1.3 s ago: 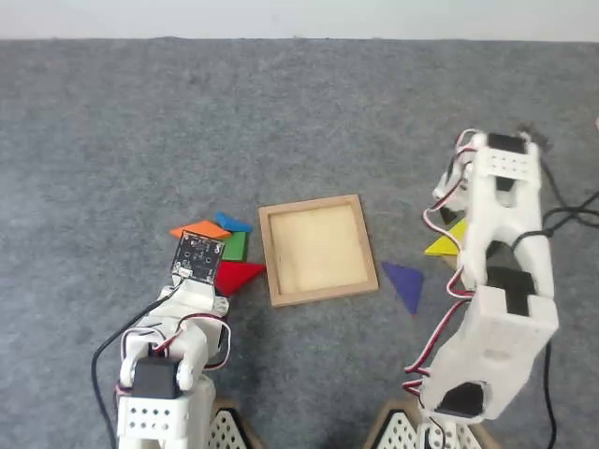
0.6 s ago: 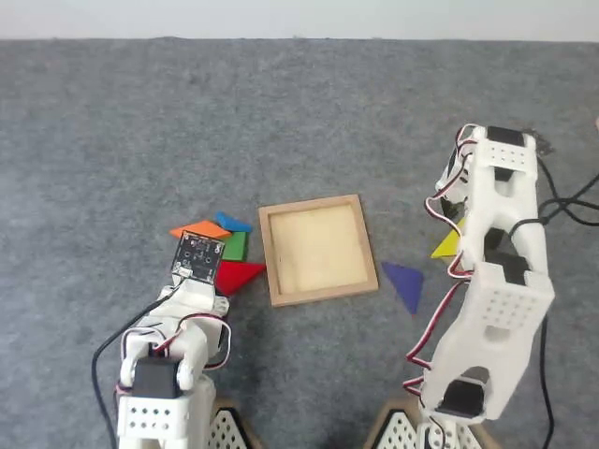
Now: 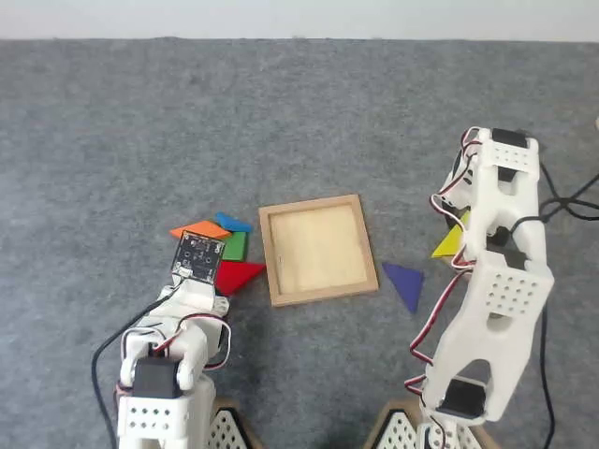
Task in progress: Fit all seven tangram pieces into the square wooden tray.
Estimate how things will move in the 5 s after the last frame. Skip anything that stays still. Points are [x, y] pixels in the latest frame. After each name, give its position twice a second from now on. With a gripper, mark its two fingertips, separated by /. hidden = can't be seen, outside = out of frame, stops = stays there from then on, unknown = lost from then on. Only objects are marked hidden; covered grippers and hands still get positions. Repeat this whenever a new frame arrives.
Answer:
large yellow triangle: [461, 240] [459, 240] [456, 239] [454, 239] [454, 239] [454, 237] [456, 234] [464, 229] [479, 224] stops
right gripper: [452, 227]/[495, 242] [448, 222]/[490, 243] [444, 217]/[484, 244] [440, 211]/[478, 245] [436, 223]/[478, 241] [435, 228]/[479, 239] [436, 231]/[479, 238] [442, 231]/[484, 236] [457, 228]/[498, 232] [461, 220]/[500, 229] [461, 217]/[501, 227]

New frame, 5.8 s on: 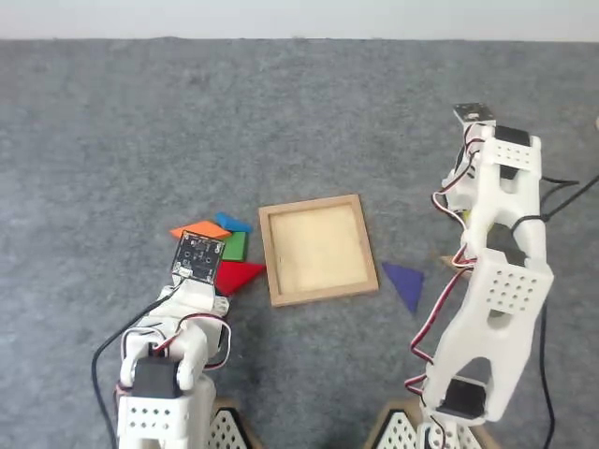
large yellow triangle: [480, 223] [481, 223] [481, 223] [450, 199] [389, 225] [338, 238] [302, 253] [297, 254] [294, 252] [290, 251] [289, 251]
right gripper: [456, 216]/[498, 227] [457, 219]/[498, 227] [459, 221]/[500, 227] [426, 200]/[468, 202] [363, 226]/[405, 219] [314, 239]/[354, 229] [278, 257]/[317, 241] [282, 251]/[321, 237] [309, 240]/[336, 232] [308, 249]/[325, 244] [302, 249]/[319, 243]

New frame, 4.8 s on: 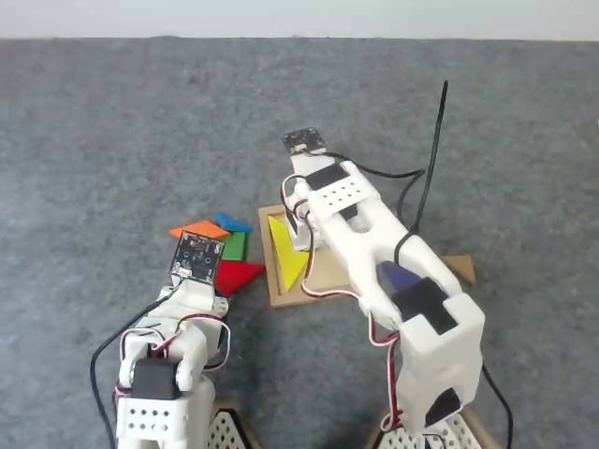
large red triangle: [223, 276] [223, 276] [223, 276] [223, 276] [223, 276] [223, 276] [223, 276] [220, 273] [206, 277] [186, 268] [164, 257]
left gripper: [208, 296]/[217, 298] [208, 296]/[217, 298] [208, 296]/[217, 298] [200, 297]/[210, 300] [159, 301]/[174, 309] [142, 268]/[165, 300] [192, 279]/[211, 319] [201, 263]/[223, 300] [196, 260]/[217, 293] [163, 247]/[193, 266] [124, 230]/[163, 232]
right gripper: [307, 249]/[324, 243] [294, 248]/[311, 242] [349, 243]/[366, 238] [447, 281]/[463, 281] [449, 295]/[464, 294] stops

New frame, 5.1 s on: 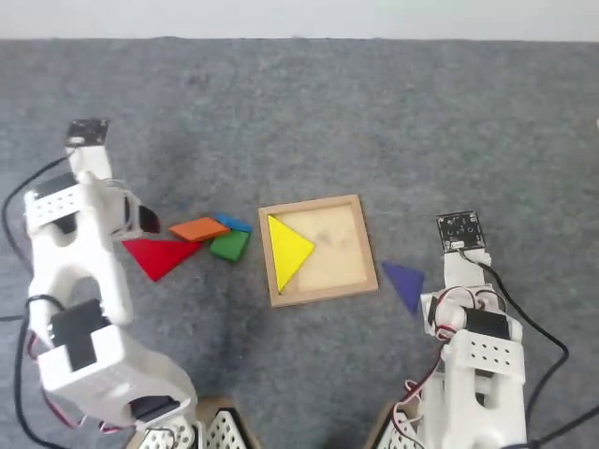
large red triangle: [160, 254] [160, 255] [159, 253] [158, 266] [154, 275] [154, 275] [154, 274] [152, 269] [144, 255] [140, 250] [140, 251]
left gripper: [116, 226]/[157, 225] [127, 267]/[168, 239] [150, 273]/[186, 235] [136, 282]/[176, 250] [96, 269]/[135, 248] [98, 269]/[140, 255] [128, 303]/[176, 285] [130, 313]/[171, 292] [124, 282]/[146, 277] [100, 244]/[113, 250] [121, 235]/[136, 238]

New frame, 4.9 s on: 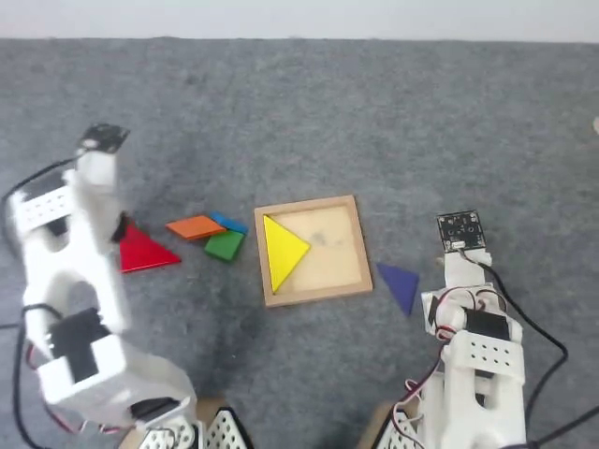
large red triangle: [140, 250] [140, 254] [134, 263] [122, 264] stops
left gripper: [109, 231]/[124, 234] [168, 252]/[184, 254] [163, 268]/[179, 275] [112, 277]/[127, 282] [92, 281]/[113, 281] [84, 273]/[129, 268] [67, 261]/[126, 260] [77, 261]/[142, 258] [92, 264]/[155, 260] [94, 267]/[153, 264] [97, 269]/[151, 268]

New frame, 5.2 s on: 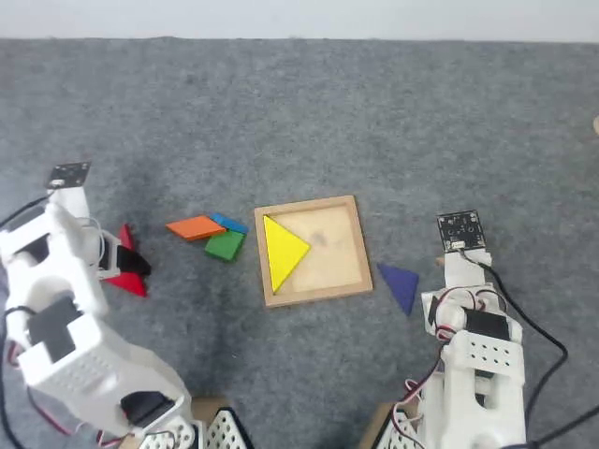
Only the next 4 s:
large red triangle: [123, 265] [125, 268] [127, 271] [128, 272] [126, 269] [141, 256] [245, 236] [312, 248] [313, 260]
left gripper: [98, 270]/[151, 269] [100, 270]/[149, 269] [102, 270]/[150, 269] [104, 269]/[151, 269] [102, 267]/[149, 267] [118, 249]/[162, 252] [226, 222]/[259, 244] [300, 230]/[320, 267] [307, 241]/[319, 279]
right gripper: [449, 295]/[464, 294] [449, 295]/[464, 294] [449, 295]/[464, 294] [449, 295]/[464, 294] [449, 295]/[464, 294] [449, 295]/[464, 294] [449, 295]/[464, 294] [449, 295]/[464, 294] [464, 295]/[479, 296]

